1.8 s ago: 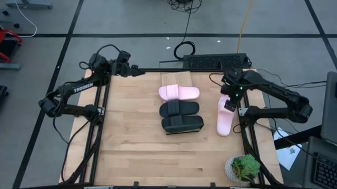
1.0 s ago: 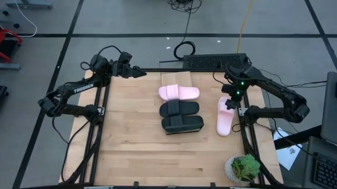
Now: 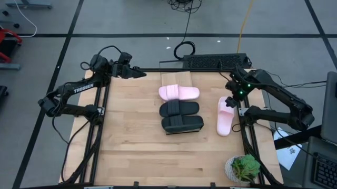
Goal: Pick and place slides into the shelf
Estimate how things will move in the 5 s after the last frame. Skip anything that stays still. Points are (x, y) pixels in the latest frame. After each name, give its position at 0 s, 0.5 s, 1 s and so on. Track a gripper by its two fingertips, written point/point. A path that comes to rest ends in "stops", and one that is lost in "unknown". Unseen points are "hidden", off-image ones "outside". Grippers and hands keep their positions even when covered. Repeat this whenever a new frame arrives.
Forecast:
robot's right gripper: (226, 106)/(229, 103) (229, 109)/(232, 103) (225, 113)/(227, 106) (228, 119)/(230, 112) (226, 118)/(228, 112) (231, 110)/(236, 105) (233, 111)/(237, 106) (225, 104)/(228, 99) (221, 106)/(224, 103) (221, 102)/(224, 100) (222, 103)/(225, 101)

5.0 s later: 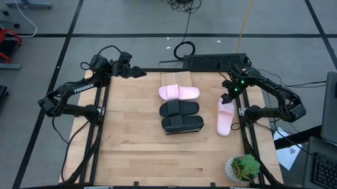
robot's right gripper: (222, 103)/(225, 101) (229, 107)/(232, 104) (228, 106)/(231, 103) (227, 107)/(230, 104) (225, 107)/(228, 105) (226, 105)/(229, 102) (226, 105)/(229, 103) (226, 106)/(229, 105) (224, 107)/(227, 106) (224, 110)/(226, 108) (225, 110)/(228, 108)

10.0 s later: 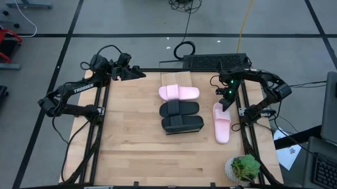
pink slide sandal: (222, 123) (222, 124) (222, 125) (221, 126) (221, 128) (220, 128) (220, 129) (219, 131) (219, 132) (226, 129) (220, 109)
robot's right gripper: (224, 112)/(226, 110) (223, 115)/(225, 112) (223, 116)/(224, 113) (225, 118)/(225, 115) (224, 120)/(225, 117) (223, 118)/(224, 115) (223, 120)/(223, 117) (224, 123)/(224, 121) (224, 121)/(224, 121) (232, 119)/(232, 119) (227, 103)/(227, 103)

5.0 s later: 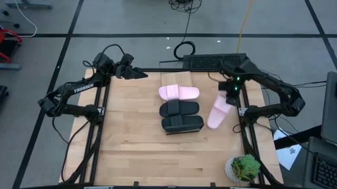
pink slide sandal: (220, 109) (213, 77) (206, 66) (202, 62) (197, 64) (196, 64) (195, 64) (193, 64) (181, 63) (173, 63) (171, 64)
robot's left gripper: (147, 76)/(142, 76) (148, 74)/(143, 74) (148, 71)/(144, 71) (148, 71)/(144, 71) (148, 71)/(144, 71) (149, 70)/(144, 70) (152, 67)/(149, 69) (156, 65)/(156, 71) (159, 69)/(162, 77) (159, 70)/(164, 78) (157, 71)/(163, 78)
robot's right gripper: (227, 103)/(227, 103) (222, 73)/(222, 73) (210, 67)/(210, 67) (209, 57)/(209, 57) (202, 61)/(202, 61) (201, 61)/(201, 61) (200, 61)/(200, 61) (199, 59)/(199, 59) (187, 61)/(187, 61) (181, 61)/(181, 61) (177, 61)/(177, 61)

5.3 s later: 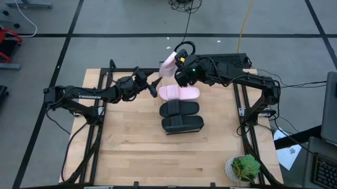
pink slide sandal: (169, 65) (168, 68) (166, 70) (168, 70) (166, 68) (159, 59) (151, 51) (151, 51) (144, 47) (137, 43) (135, 38)
robot's left gripper: (156, 71)/(162, 77) (156, 72)/(162, 78) (163, 70)/(168, 76) (168, 77)/(169, 78) (165, 76)/(166, 77) (165, 64)/(166, 65) (161, 53)/(161, 53) (163, 59)/(163, 59) (159, 54)/(159, 54) (153, 47)/(153, 48) (147, 40)/(147, 41)
robot's right gripper: (177, 63)/(177, 63) (175, 66)/(175, 66) (174, 67)/(174, 67) (175, 64)/(175, 64) (177, 54)/(177, 53) (187, 42)/(188, 40) (180, 52)/(181, 50) (172, 54)/(174, 50) (171, 59)/(175, 52) (173, 50)/(178, 43) (170, 48)/(171, 42)

